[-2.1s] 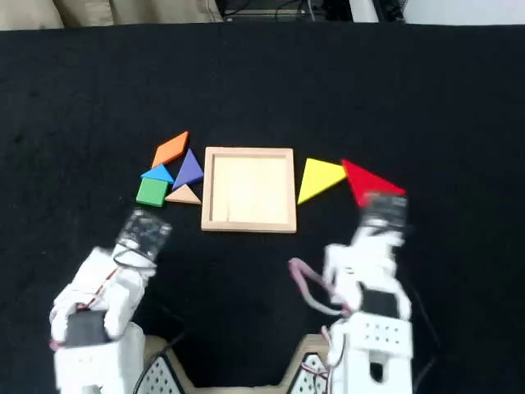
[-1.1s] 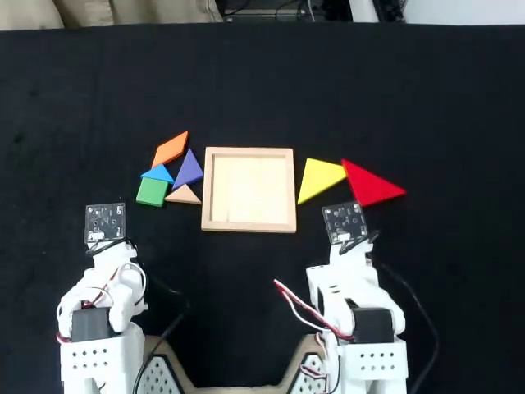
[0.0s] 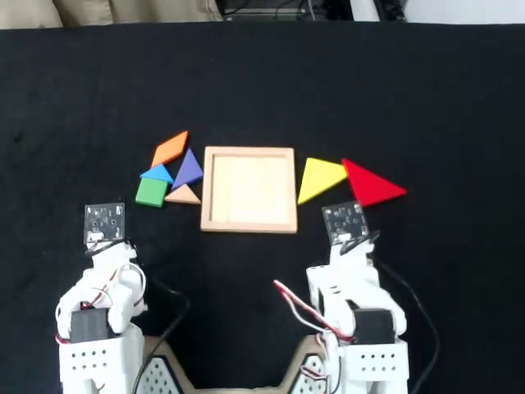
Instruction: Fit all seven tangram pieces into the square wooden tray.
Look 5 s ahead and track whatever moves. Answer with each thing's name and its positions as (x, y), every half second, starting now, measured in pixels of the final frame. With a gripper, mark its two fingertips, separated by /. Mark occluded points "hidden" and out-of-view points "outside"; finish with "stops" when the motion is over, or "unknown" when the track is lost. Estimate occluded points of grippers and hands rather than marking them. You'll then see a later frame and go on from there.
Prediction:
left gripper: (115, 256)/(124, 256) (115, 256)/(124, 256) (115, 256)/(124, 256) (115, 256)/(124, 256) (115, 256)/(124, 256) (118, 251)/(127, 251) (132, 227)/(142, 228) (151, 212)/(163, 215) (174, 203)/(188, 207) (184, 200)/(216, 208) (158, 193)/(184, 193)
right gripper: (338, 258)/(347, 256) (338, 258)/(347, 256) (338, 258)/(347, 256) (338, 258)/(347, 256) (338, 258)/(347, 256) (337, 248)/(346, 247) (329, 201)/(338, 200) (335, 178)/(351, 174) (348, 171)/(376, 162) (353, 173)/(384, 163) (360, 192)/(384, 173)

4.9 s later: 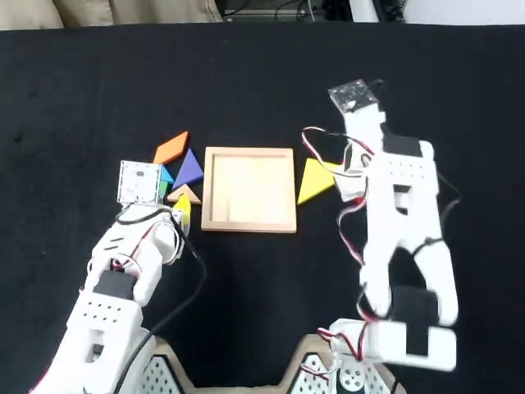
large red triangle: (369, 185) (369, 185) (368, 186) (367, 186) (367, 185) (369, 183) (343, 177) (300, 167) hidden (258, 198) (258, 198)
right gripper: (358, 190)/(383, 172) (367, 199)/(387, 177) (367, 198)/(383, 177) (366, 198)/(379, 177) (366, 197)/(377, 176) (367, 194)/(378, 173) (342, 188)/(353, 167) (300, 179)/(310, 158) (262, 206)/(265, 183) (257, 207)/(260, 182) (260, 197)/(264, 173)

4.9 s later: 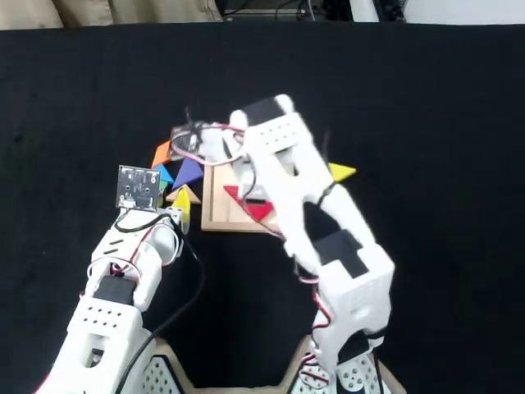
large red triangle: (258, 198) (258, 198) (249, 188) (233, 178) (230, 176) (238, 181) (240, 182) (240, 182) (240, 182) (228, 182) (212, 182)
square wooden tray: (249, 190) (249, 190) (248, 190) (237, 182) stops
orange parallelogram: (170, 149) (170, 149) (170, 149) (162, 147) stops
purple triangle: (189, 171) (189, 171) (188, 171) (175, 169) stops
small blue triangle: (159, 174) (159, 174) (158, 174) (147, 170) stops
green square: (152, 192) (152, 192) (152, 192) hidden (139, 191) stops
small tan triangle: (184, 195) (184, 195) (184, 195) (174, 194) stops
left gripper: (160, 191)/(184, 188) (160, 191)/(184, 188) (160, 191)/(184, 188) (160, 191)/(184, 188) (151, 191)/(163, 187) (146, 190)/(156, 186) stops
right gripper: (256, 195)/(259, 170) (279, 205)/(285, 186) (271, 198)/(279, 182) (245, 173)/(255, 161) (215, 170)/(224, 160) (214, 181)/(222, 170) (231, 188)/(239, 176) (252, 194)/(258, 181) (252, 194)/(258, 181) (241, 192)/(246, 179) (229, 188)/(235, 175)

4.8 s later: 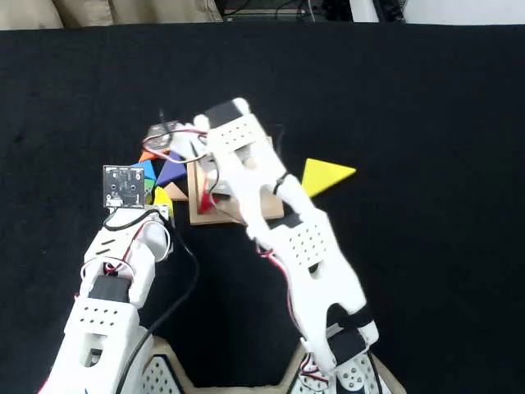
right gripper: (227, 189)/(233, 176) (232, 186)/(238, 174) (236, 184)/(242, 172) (235, 183)/(242, 170) (227, 177)/(234, 165) (262, 147)/(275, 138) (271, 132)/(288, 124) (285, 141)/(308, 131) (277, 171)/(299, 165) (262, 167)/(282, 163) (268, 163)/(279, 161)

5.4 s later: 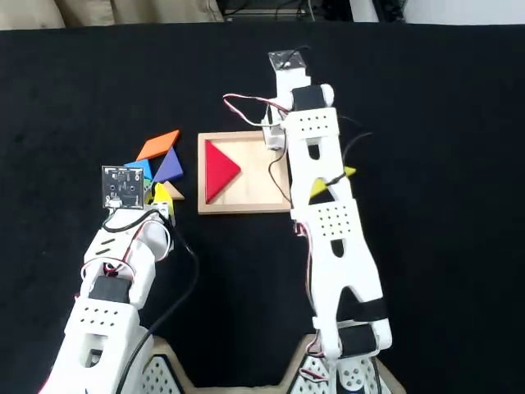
large yellow triangle: (320, 177) (320, 177) (320, 177) (320, 178) (320, 179) (325, 183) (352, 196) (379, 210) (401, 222) hidden (401, 222)
left gripper: (149, 187)/(157, 183) (149, 187)/(157, 183) (149, 187)/(157, 183) (149, 187)/(157, 183) (149, 187)/(157, 183) (150, 187)/(158, 183) (153, 188)/(161, 184) (157, 188)/(165, 185) (159, 188)/(167, 185) stops
right gripper: (279, 158)/(290, 157) (276, 152)/(295, 148) (325, 168)/(331, 146) (329, 179)/(330, 153) (321, 189)/(319, 161) (320, 186)/(317, 162) (322, 174)/(321, 153) (325, 161)/(325, 145) (333, 155)/(338, 142) (368, 178)/(384, 162) (387, 211)/(416, 214)

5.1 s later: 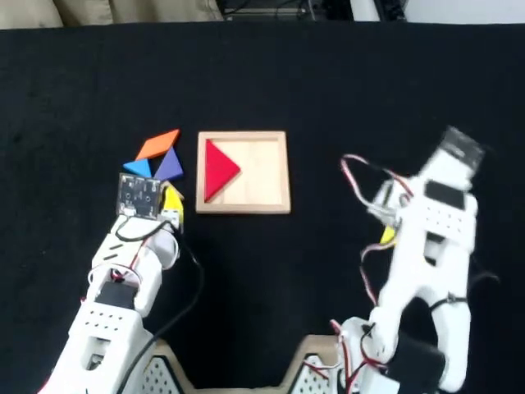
large yellow triangle: (401, 222) (401, 222) (401, 222) (401, 222) (398, 220) (393, 215) (387, 207) (382, 200) stops
left gripper: (161, 190)/(169, 186) (169, 190)/(178, 188) (169, 190)/(178, 188) (169, 190)/(179, 188) (170, 190)/(179, 188) (162, 190)/(171, 187) (149, 190)/(157, 186) (136, 190)/(143, 185) (140, 189)/(148, 185) (145, 189)/(153, 185) (148, 189)/(156, 185)
right gripper: (390, 218)/(422, 226) (394, 222)/(426, 235) (392, 209)/(422, 222) (391, 208)/(419, 219) (390, 208)/(414, 216) (370, 197)/(390, 199) (337, 179)/(355, 173) (304, 161)/(319, 146) (361, 184)/(384, 168) (375, 191)/(401, 181) (373, 192)/(400, 186)

